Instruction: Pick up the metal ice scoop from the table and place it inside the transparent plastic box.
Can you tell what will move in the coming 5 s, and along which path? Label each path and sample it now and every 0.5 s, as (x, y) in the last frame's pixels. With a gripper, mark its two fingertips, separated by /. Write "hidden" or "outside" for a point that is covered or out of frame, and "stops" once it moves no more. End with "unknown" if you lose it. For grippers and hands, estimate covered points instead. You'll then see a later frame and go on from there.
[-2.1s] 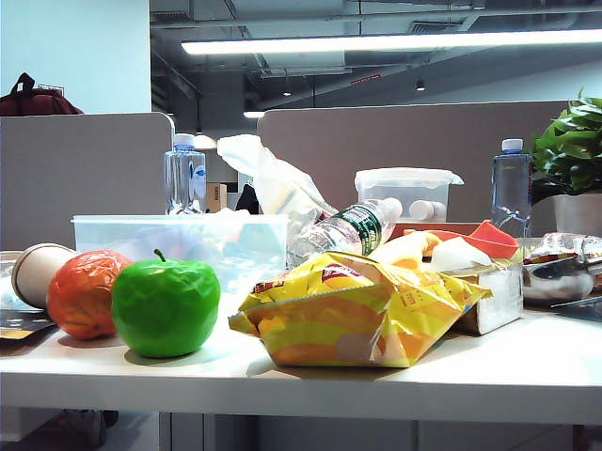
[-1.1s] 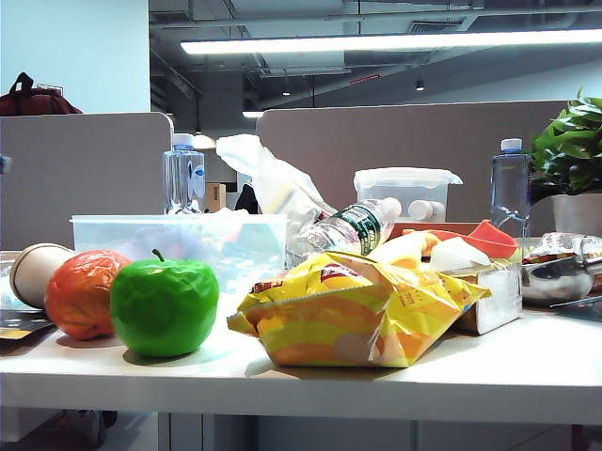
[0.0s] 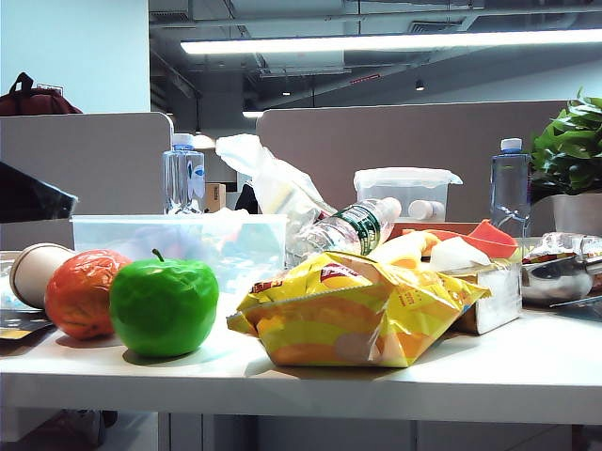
metal ice scoop: (570, 280) (570, 280) (570, 280) (572, 279) (577, 240) (505, 156) (285, 98) (182, 173) (179, 222) (185, 256) (190, 266)
left gripper: (71, 210)/(76, 204) (71, 207)/(76, 202) (71, 207)/(76, 202) (71, 207)/(76, 202) (71, 206)/(76, 201) (71, 205)/(76, 200) (71, 205)/(76, 200) (71, 203)/(76, 199) (71, 202)/(76, 197) (71, 200)/(76, 195) (70, 191)/(74, 186)
right gripper: outside outside outside outside outside outside (325, 134)/(337, 129) (255, 201)/(267, 195) (248, 231)/(263, 223) (247, 224)/(268, 213) (258, 162)/(280, 147)

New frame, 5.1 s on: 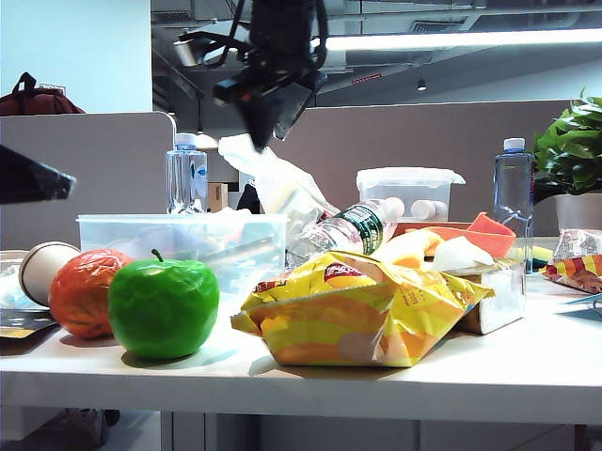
left gripper: (70, 190)/(74, 185) (45, 173)/(50, 169) outside outside outside outside outside outside outside outside outside
right gripper: (260, 153)/(281, 138) (360, 154)/(367, 151) (373, 123)/(381, 121) outside outside outside outside outside outside outside outside

